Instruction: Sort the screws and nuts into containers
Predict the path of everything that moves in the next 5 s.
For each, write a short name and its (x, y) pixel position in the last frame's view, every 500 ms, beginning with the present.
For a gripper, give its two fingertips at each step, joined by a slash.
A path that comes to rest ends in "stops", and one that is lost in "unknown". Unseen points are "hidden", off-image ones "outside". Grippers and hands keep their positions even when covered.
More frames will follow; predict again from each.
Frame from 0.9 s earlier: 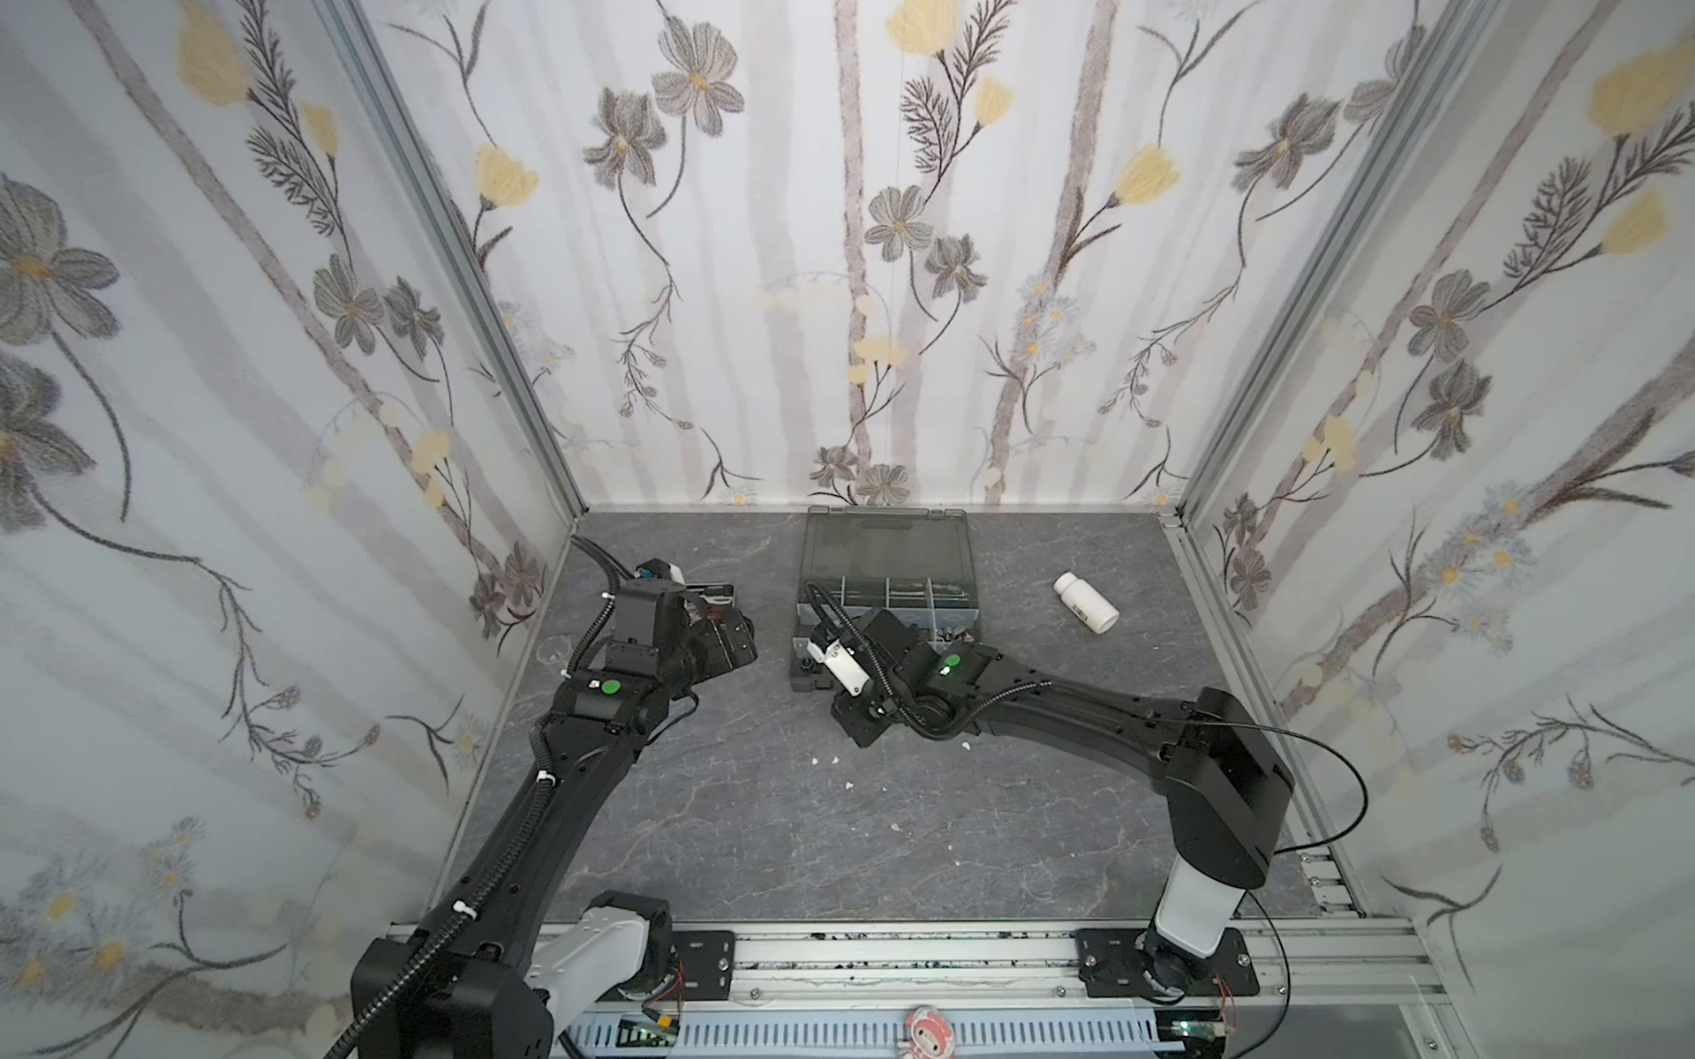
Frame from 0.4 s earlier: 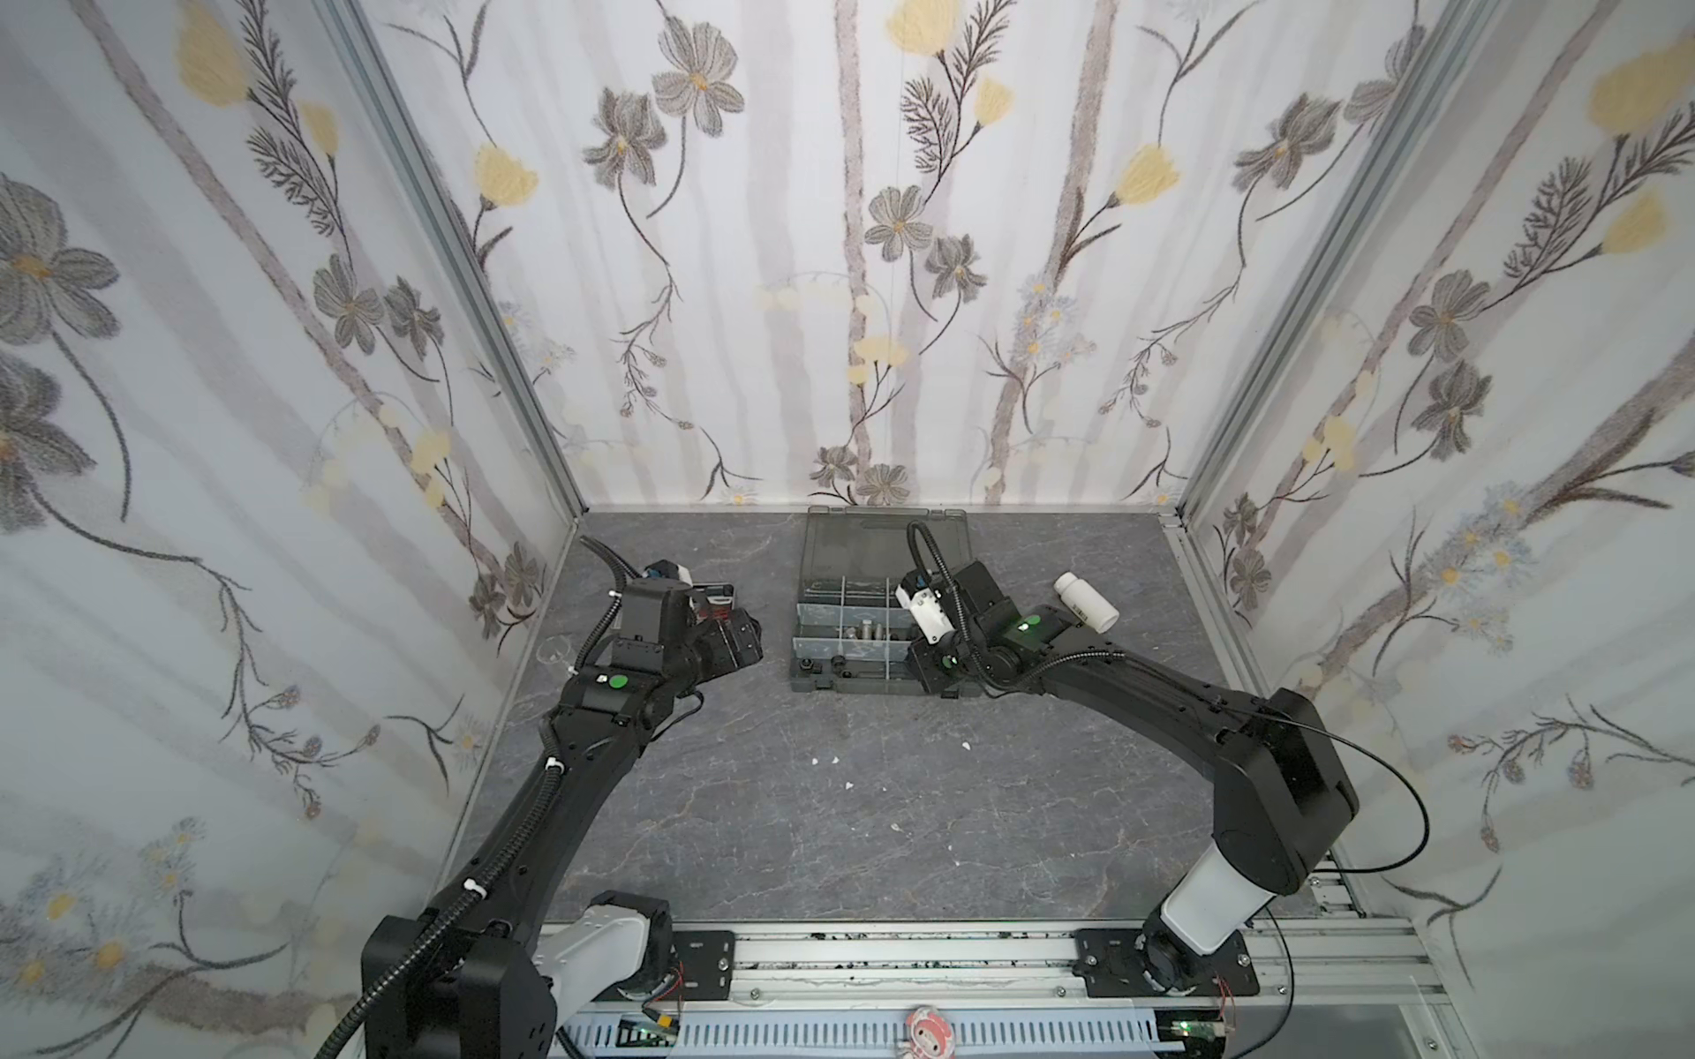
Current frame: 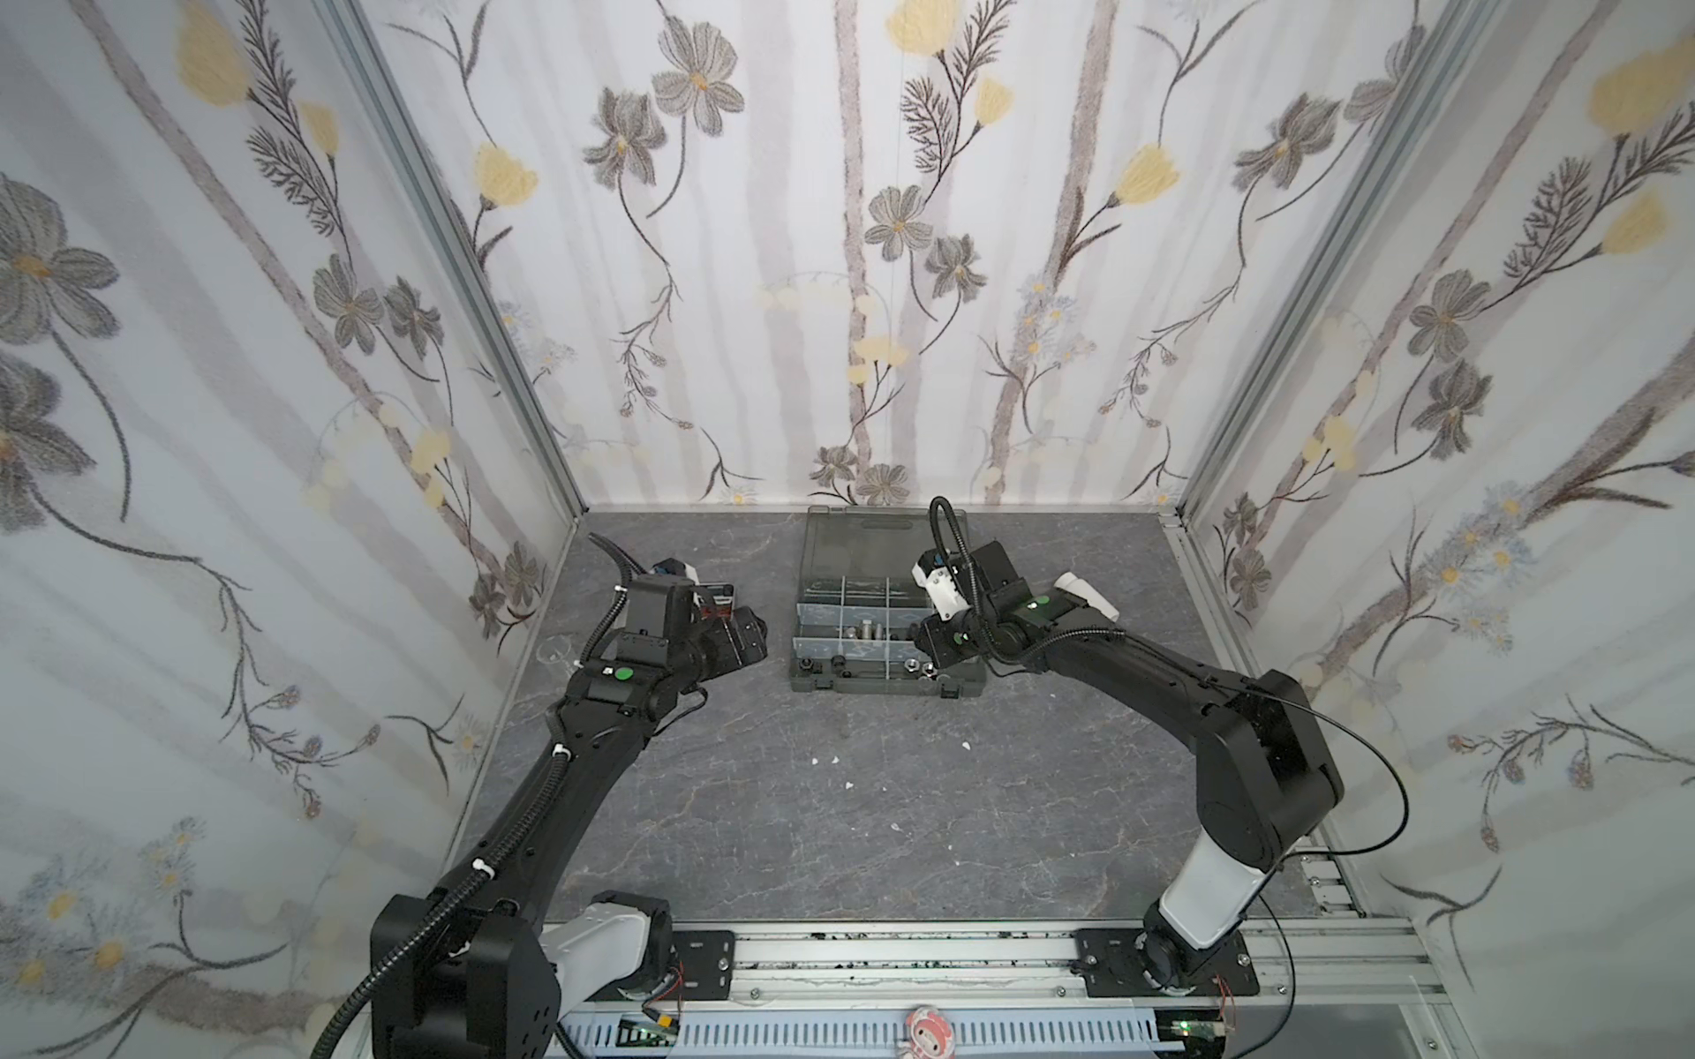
left gripper: (755, 617)/(734, 598) (759, 617)/(736, 598) (757, 617)/(736, 598) (749, 612)/(726, 595) (731, 611)/(702, 598) (701, 622)/(662, 617) (692, 634)/(643, 633) stops
right gripper: (919, 649)/(924, 638) (910, 629)/(916, 620) (903, 627)/(908, 620) (923, 621)/(930, 606) (965, 620)/(981, 606) (1034, 635)/(1072, 630) (1083, 655)/(1137, 654) (1104, 660)/(1165, 663) (1104, 650)/(1165, 654) stops

